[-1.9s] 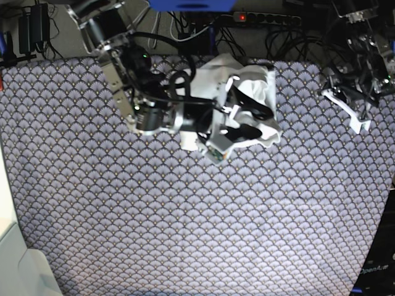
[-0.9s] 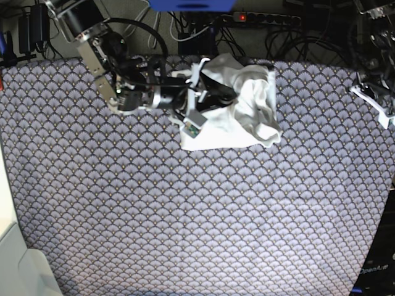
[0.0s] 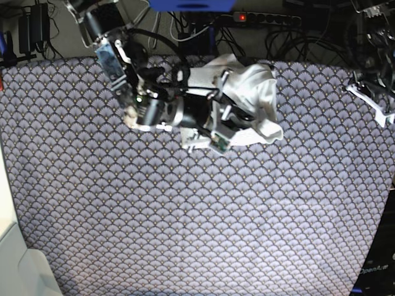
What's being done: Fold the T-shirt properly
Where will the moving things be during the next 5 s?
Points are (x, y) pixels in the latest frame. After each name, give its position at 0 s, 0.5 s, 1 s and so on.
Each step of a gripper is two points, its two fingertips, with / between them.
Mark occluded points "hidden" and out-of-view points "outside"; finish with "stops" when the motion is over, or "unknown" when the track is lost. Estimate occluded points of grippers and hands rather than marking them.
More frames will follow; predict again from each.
robot's left gripper: (350, 91)/(350, 91) (345, 87)/(345, 87) (346, 88)/(346, 88) (346, 88)/(346, 88) (345, 88)/(345, 88) (345, 88)/(345, 88) (332, 97)/(332, 97) (303, 89)/(303, 89) (287, 80)/(287, 80) (294, 91)/(294, 91) (300, 118)/(275, 120)
robot's right gripper: (252, 116)/(249, 122) (250, 132)/(247, 136) (248, 135)/(245, 139) (260, 129)/(256, 133) (277, 119)/(274, 122) (264, 120)/(261, 125) (177, 114)/(173, 119) (143, 99)/(143, 99) (152, 103)/(151, 104) (151, 101)/(150, 102) (148, 101)/(148, 102)

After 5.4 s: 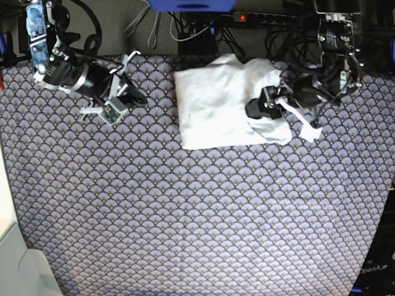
white T-shirt: (231, 105) (225, 107) (201, 105) (203, 111) (205, 116) (207, 120) (206, 120) (205, 120) (205, 119) (202, 118) (201, 118)
robot's left gripper: (270, 110)/(247, 114) (262, 113)/(252, 117) (239, 119)/(236, 119) (227, 149)/(225, 148) (229, 138)/(227, 138) (260, 149)/(242, 148) (249, 150)/(232, 150) (264, 149)/(236, 149) (251, 138)/(223, 135) (243, 137)/(215, 131) (238, 136)/(211, 132)

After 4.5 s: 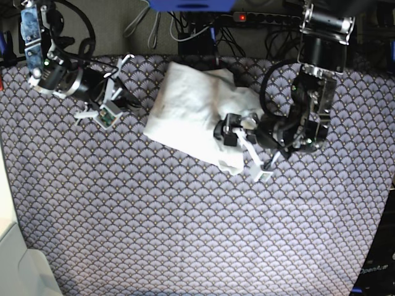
white T-shirt: (202, 118) (201, 118) (201, 118) (198, 121) (187, 129) (174, 138) (170, 141) (168, 143) stops
robot's left gripper: (243, 137)/(215, 131) (238, 136)/(211, 132) (230, 131)/(222, 130) (223, 145)/(217, 143) (200, 161)/(195, 156) (174, 168)/(171, 162) (159, 171)/(157, 165) (163, 175)/(159, 160) (151, 206)/(143, 167) (224, 243)/(197, 211) (342, 166)/(300, 155)
robot's right gripper: (140, 106)/(139, 107) (140, 106)/(139, 107) (140, 106)/(139, 107) (140, 106)/(139, 107) (108, 113)/(107, 114) (85, 113)/(84, 114) (85, 114)/(84, 115) (85, 115)/(84, 115) (85, 115)/(84, 116) (88, 122)/(87, 123) (139, 157)/(138, 158)

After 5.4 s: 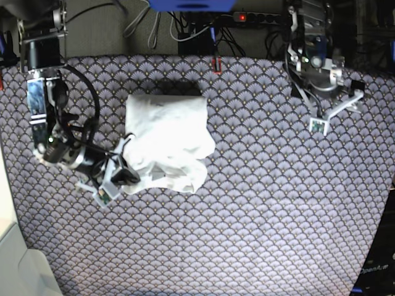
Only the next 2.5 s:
robot's left gripper: (345, 106)/(315, 99) (334, 83)/(322, 79) (316, 66)/(306, 60) (290, 29)/(290, 29) outside (261, 16)/(261, 16)
robot's right gripper: (138, 178)/(137, 178) (136, 175)/(135, 176) (122, 176)/(121, 176) (86, 115)/(85, 116) (81, 39)/(80, 40) (114, 4)/(113, 4)

